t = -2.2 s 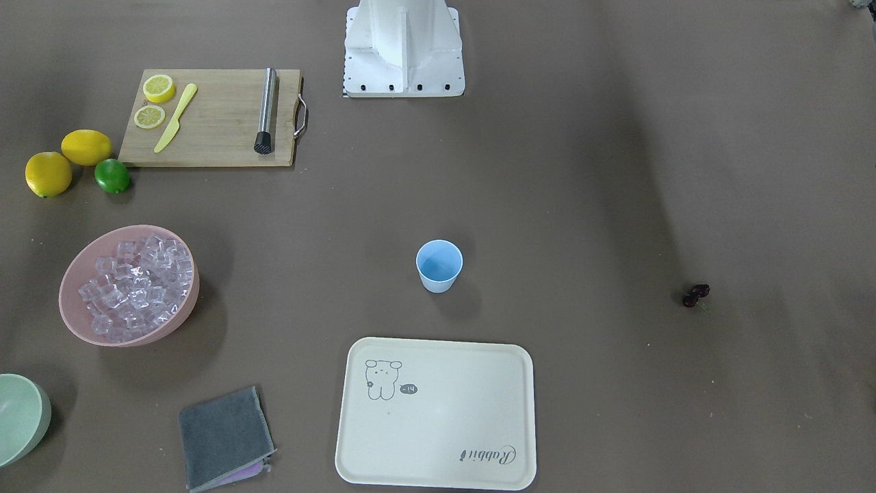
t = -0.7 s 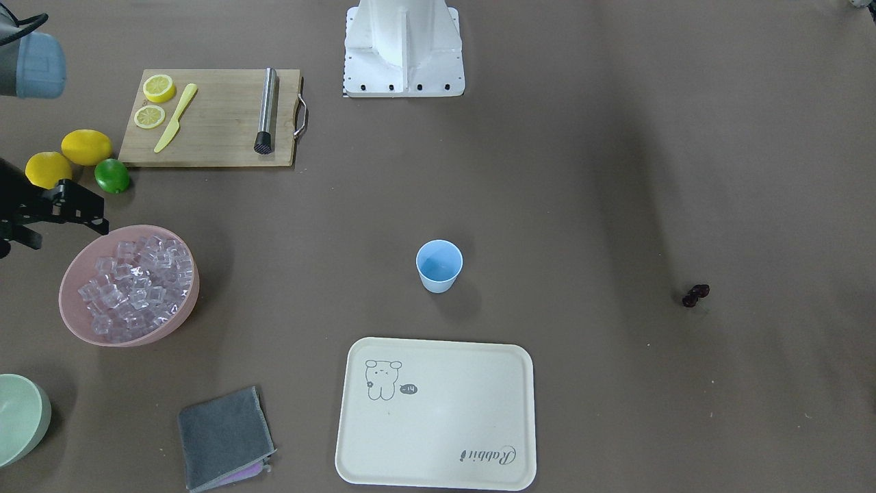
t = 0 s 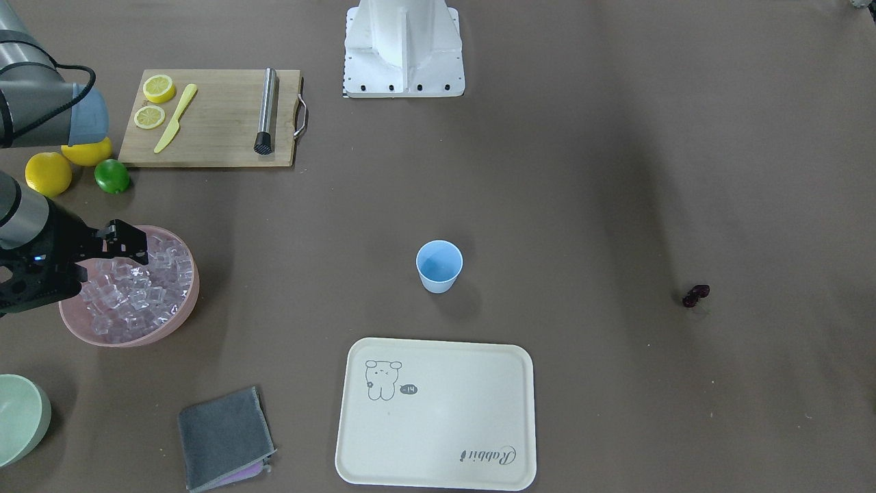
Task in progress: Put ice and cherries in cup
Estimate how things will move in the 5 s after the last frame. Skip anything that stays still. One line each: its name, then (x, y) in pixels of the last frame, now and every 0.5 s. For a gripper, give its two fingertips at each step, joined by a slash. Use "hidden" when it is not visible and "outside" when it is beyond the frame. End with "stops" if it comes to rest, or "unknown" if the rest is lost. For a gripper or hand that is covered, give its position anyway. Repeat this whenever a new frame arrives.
clear ice cube: (151, 289) (151, 289) (151, 289) (151, 289) (151, 289) (151, 289) (151, 289) (150, 291) (147, 292) (144, 294) (205, 291)
robot's right gripper: (146, 260)/(90, 276) (160, 274)/(105, 290) (168, 275)/(114, 292) (171, 281)/(119, 297) (171, 283)/(123, 298) (172, 284)/(126, 298) (170, 287)/(124, 301) (170, 288)/(125, 301) (165, 292)/(136, 300) (165, 292)/(138, 299) (189, 294)/(161, 302)

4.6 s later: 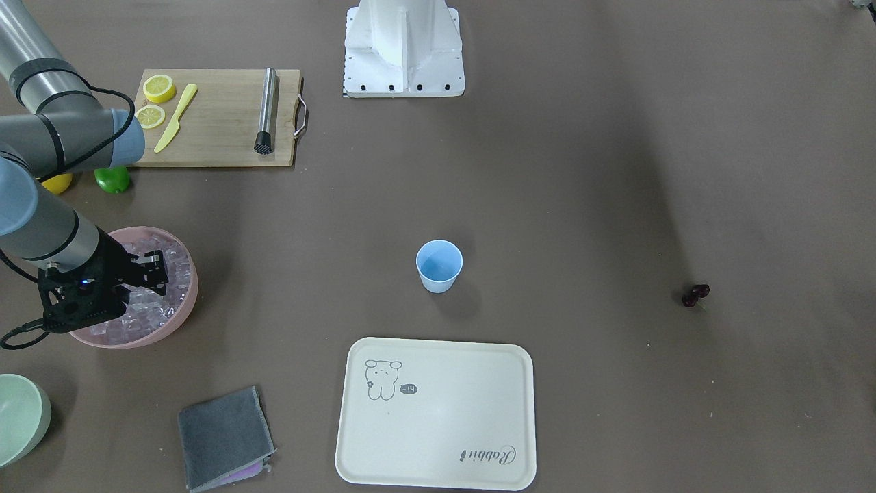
clear ice cube: (144, 294) (222, 290) (295, 281) (364, 268) (433, 256) (436, 260) (435, 267) stops
robot's right gripper: (164, 292)/(137, 300) (210, 292)/(182, 301) (364, 258)/(337, 266) (448, 244)/(422, 250) (452, 249)/(426, 254) (458, 247)/(423, 253) (447, 264)/(397, 271) (272, 305)/(219, 317) (157, 274)/(102, 289) (143, 267)/(89, 281) (152, 274)/(100, 288)

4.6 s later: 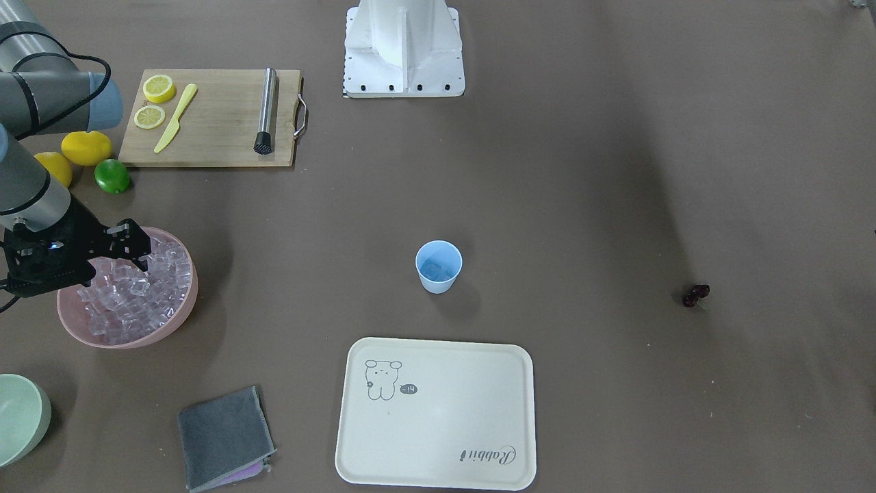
clear ice cube: (138, 285) (138, 285) (138, 285) (138, 285) (137, 286) (136, 287) (173, 289) (291, 285) (377, 277) (417, 264) (434, 263)
robot's right gripper: (145, 268)/(92, 282) (155, 275)/(102, 289) (160, 279)/(109, 293) (160, 280)/(114, 293) (151, 282)/(123, 290) (150, 285)/(134, 289) (174, 293)/(158, 297) (317, 284)/(301, 287) (391, 267)/(376, 269) (427, 260)/(412, 262) (447, 261)/(432, 262)

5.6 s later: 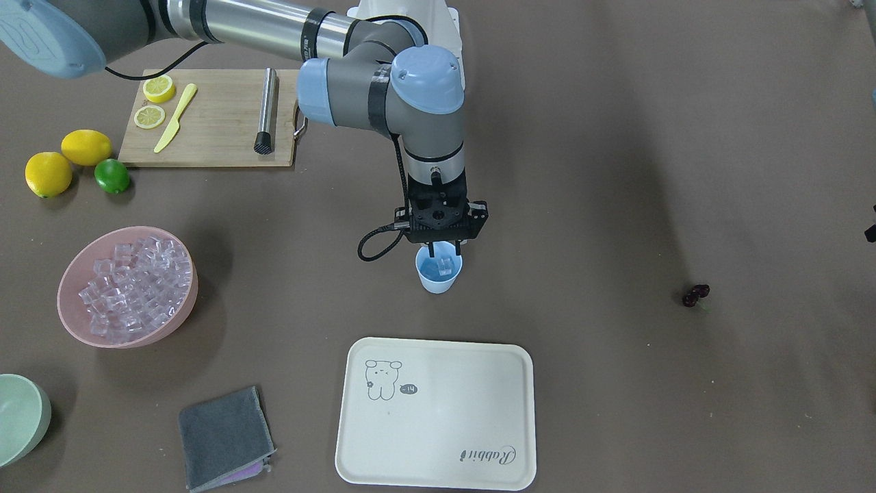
dark red cherries: (695, 294) (695, 294) (695, 294) (695, 294) (695, 294) (695, 294) (682, 300) (645, 304) (545, 295) (496, 281) (446, 267)
robot's left gripper: outside outside/(840, 256) (772, 293)/(723, 275) (735, 302)/(688, 286) (724, 301)/(678, 286) (716, 301)/(688, 293) (705, 301)/(696, 298) (667, 304)/(659, 301) (553, 288)/(545, 285) (472, 269)/(464, 266) (445, 258)/(437, 255)
robot's right gripper: (461, 251)/(431, 254) (447, 262)/(393, 267) (286, 282)/(225, 293) (57, 257)/outside outside outside outside outside outside stops

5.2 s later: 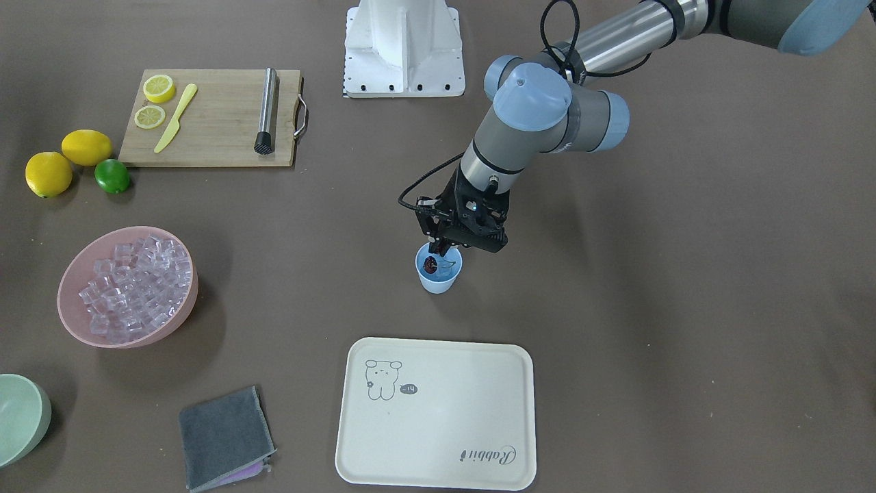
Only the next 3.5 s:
robot's left gripper: (443, 256)/(435, 254) (452, 258)/(428, 250) (531, 283)/(480, 266) (763, 320)/(703, 303) outside outside outside outside

